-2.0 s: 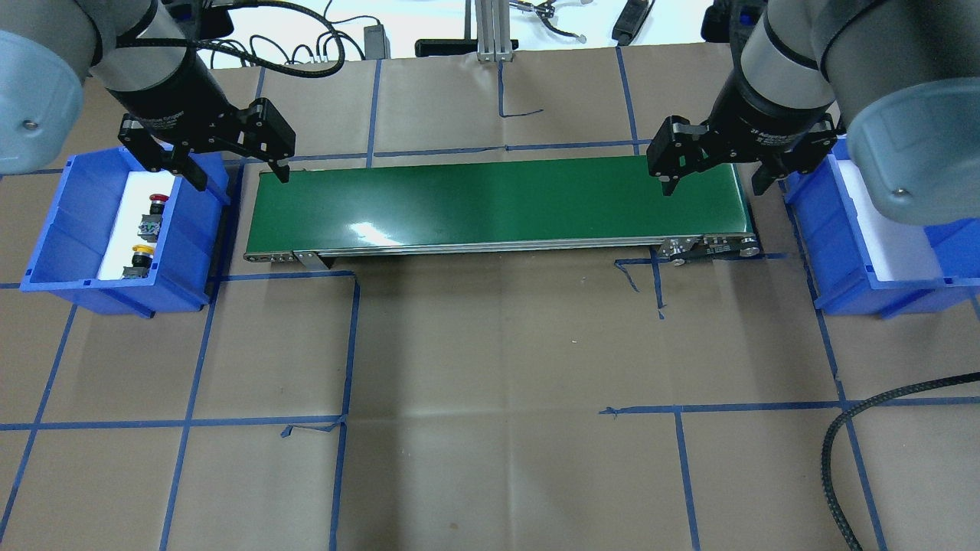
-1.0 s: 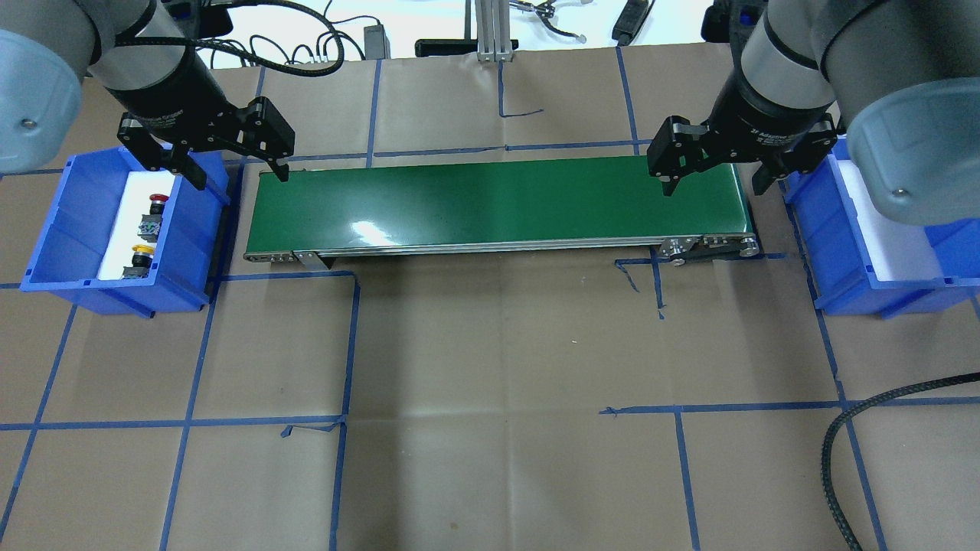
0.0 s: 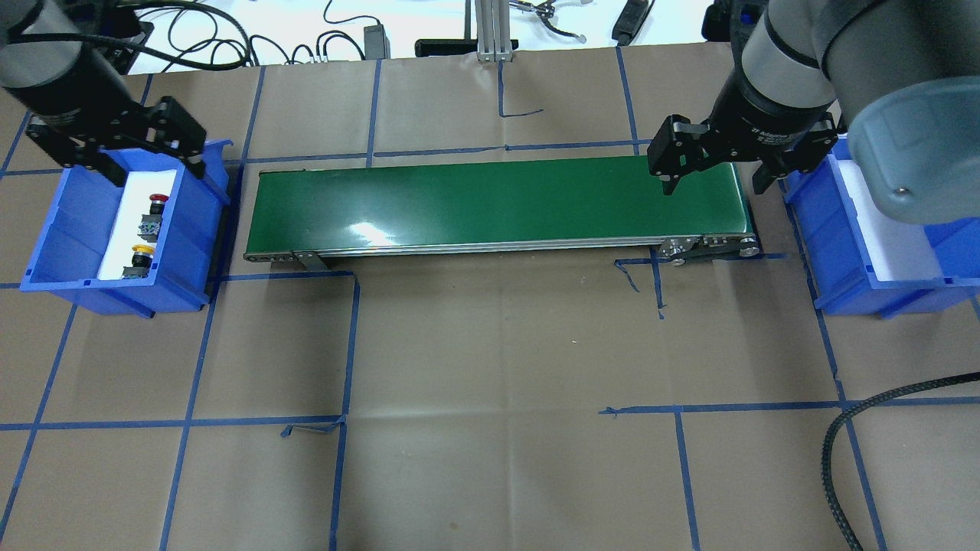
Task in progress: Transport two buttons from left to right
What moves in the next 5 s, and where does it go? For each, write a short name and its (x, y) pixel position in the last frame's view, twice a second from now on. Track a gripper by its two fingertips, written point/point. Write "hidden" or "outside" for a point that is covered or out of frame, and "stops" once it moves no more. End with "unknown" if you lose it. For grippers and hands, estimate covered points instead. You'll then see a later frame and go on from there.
yellow push button: (138, 262) (138, 262) (138, 262) (138, 262) (138, 262) (138, 262) (138, 262) (138, 262) (109, 253) (40, 215) (69, 193)
robot's left gripper: (107, 184)/(179, 176) outside/(58, 216) outside/(63, 227) (55, 243)/(113, 237) (83, 249)/(138, 246) (103, 263)/(155, 259) (117, 276)/(167, 272) (133, 278)/(159, 276) (106, 261)/(129, 260) (33, 224)/(61, 222) (59, 202)/(87, 199)

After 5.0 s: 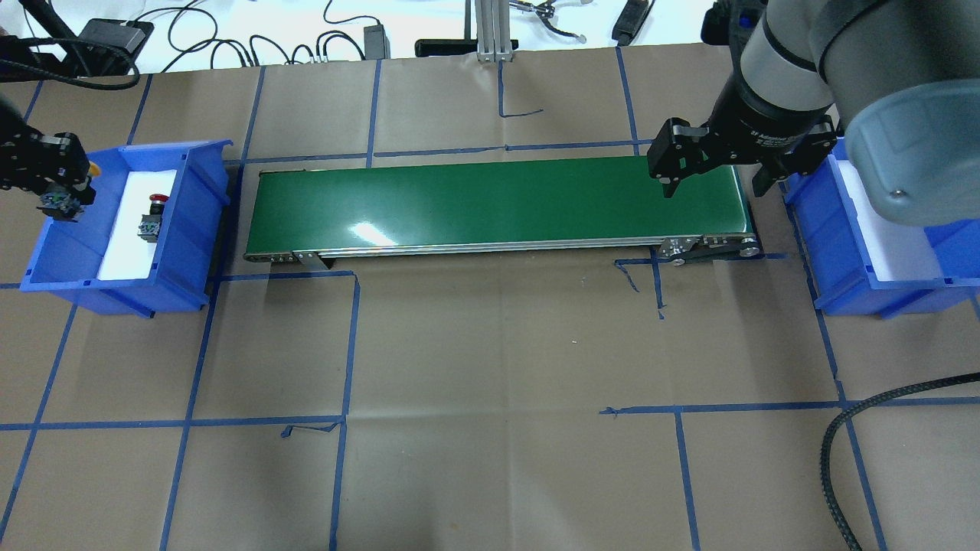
yellow push button: (69, 193) (199, 175) (248, 178) (308, 209) (321, 212) (337, 212) (351, 211) (367, 210) (383, 209) (397, 207) (409, 207)
robot's left gripper: (59, 202)/(87, 199) (188, 181)/(215, 176) (275, 198)/(300, 194) (302, 217)/(326, 213) (292, 213)/(331, 206) (247, 180)/(308, 170) (204, 162)/(271, 152) (117, 166)/(183, 157) (50, 185)/(114, 178) (78, 189)/(135, 185) (110, 203)/(162, 200)

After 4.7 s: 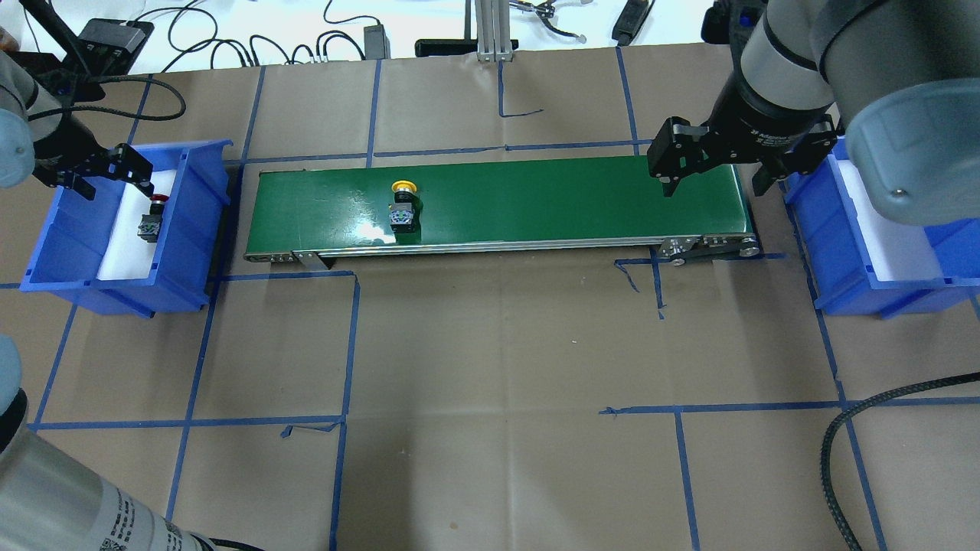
yellow push button: (403, 207) (414, 207) (429, 206) (446, 205) (461, 204) (476, 204) (491, 203) (506, 202) (516, 202) (533, 201) (550, 200)
red push button: (152, 219) (152, 219) (147, 214) (138, 204) (104, 184) (90, 175) (134, 167) (220, 168) (266, 177) (287, 203) (304, 216)
robot's left gripper: (93, 195)/(148, 191) (121, 209)/(171, 206) (141, 218)/(175, 216) (144, 209)/(165, 208) (98, 180)/(122, 178) (75, 168)/(100, 166) (124, 162)/(150, 161) (222, 160)/(247, 157) (265, 186)/(290, 183) (284, 212)/(307, 209) (286, 215)/(312, 212)
robot's right gripper: (670, 188)/(753, 188) (669, 188)/(752, 188) (669, 187)/(752, 187) (669, 187)/(752, 187) (669, 187)/(752, 187) (669, 187)/(752, 187) (670, 182)/(753, 182) (671, 169)/(755, 167) (664, 164)/(745, 163) (650, 158)/(724, 158) (645, 161)/(717, 161)

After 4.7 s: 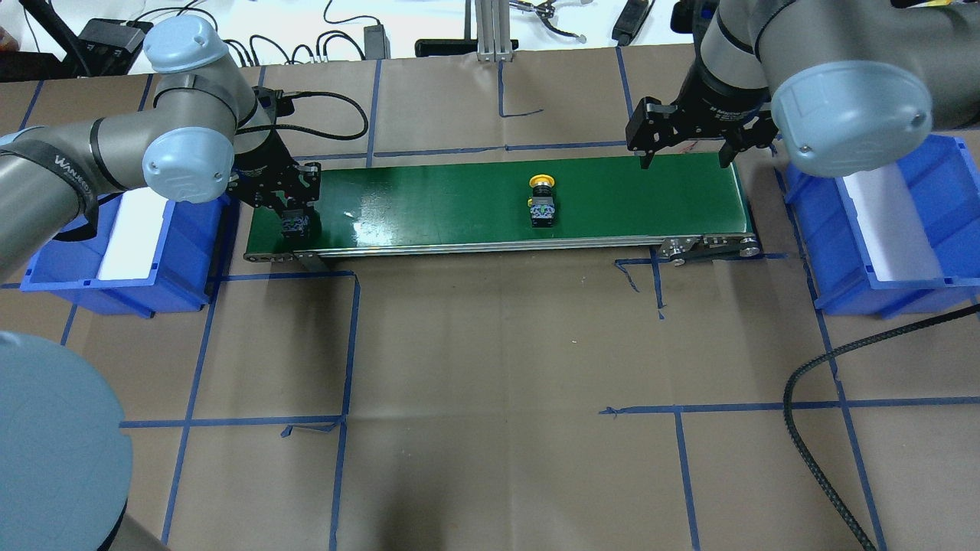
yellow push button: (542, 201) (556, 200) (570, 199) (584, 199) (600, 199) (614, 199) (620, 199) (681, 173) (815, 122) (910, 150) (913, 182)
red push button: (297, 216) (310, 217) (323, 218) (336, 219) (352, 217) (364, 217) (371, 217) (391, 216) (407, 216) (420, 214) (432, 214)
robot's left gripper: (287, 215)/(310, 212) (272, 204)/(314, 199) (241, 180)/(300, 173) (223, 190)/(294, 183) (215, 202)/(290, 196) (205, 197)/(280, 193) (196, 195)/(271, 189) (202, 199)/(277, 191) stops
robot's right gripper: (647, 161)/(720, 160) (640, 162)/(711, 163) (622, 163)/(688, 166) (598, 161)/(657, 166) (592, 170)/(647, 175) (593, 190)/(646, 194) (612, 204)/(650, 205) (665, 172)/(691, 171) (791, 125)/(822, 122) (893, 159)/(923, 155) (895, 200)/(922, 196)

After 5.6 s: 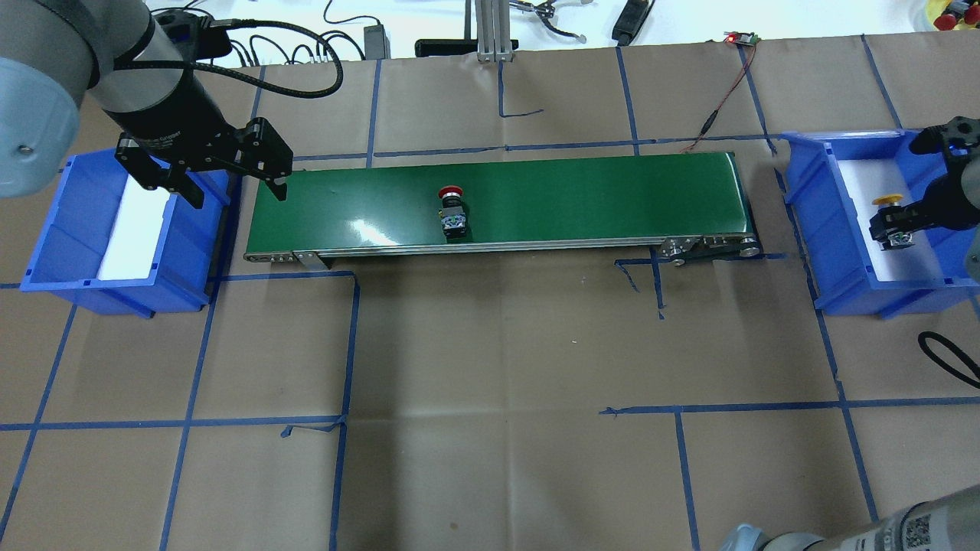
yellow push button: (894, 223) (885, 234) stops
red push button: (452, 213) (466, 211) (479, 211) (491, 210) (510, 208) (526, 208) (542, 208) (557, 207) (573, 207) (589, 205) (603, 205)
robot's right gripper: (879, 229)/(905, 226) (868, 245)/(893, 241) (868, 242)/(898, 238) (866, 234)/(924, 226) (896, 182)/(963, 175) (880, 137)/(949, 134) (784, 141)/(850, 143) (668, 149)/(729, 154) (625, 162)/(681, 168) (624, 176)/(679, 182) (618, 186)/(672, 191)

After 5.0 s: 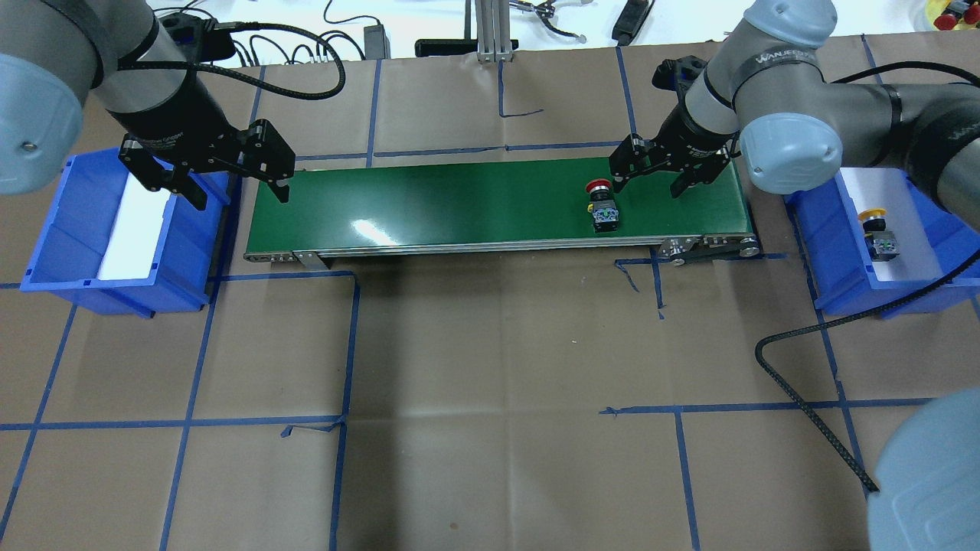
red push button: (603, 205) (619, 205) (635, 205) (652, 204) (668, 178) (765, 139) (862, 101) (871, 130) (871, 161) (863, 174) (861, 181)
robot's right gripper: (618, 186)/(672, 191) (615, 198)/(667, 203) (613, 210)/(662, 215) (631, 215)/(668, 217) (650, 190)/(675, 190) (761, 117)/(790, 117) (882, 121)/(912, 118) (888, 142)/(915, 137) (862, 173)/(886, 169) (853, 186)/(877, 182) (849, 181)/(895, 173)

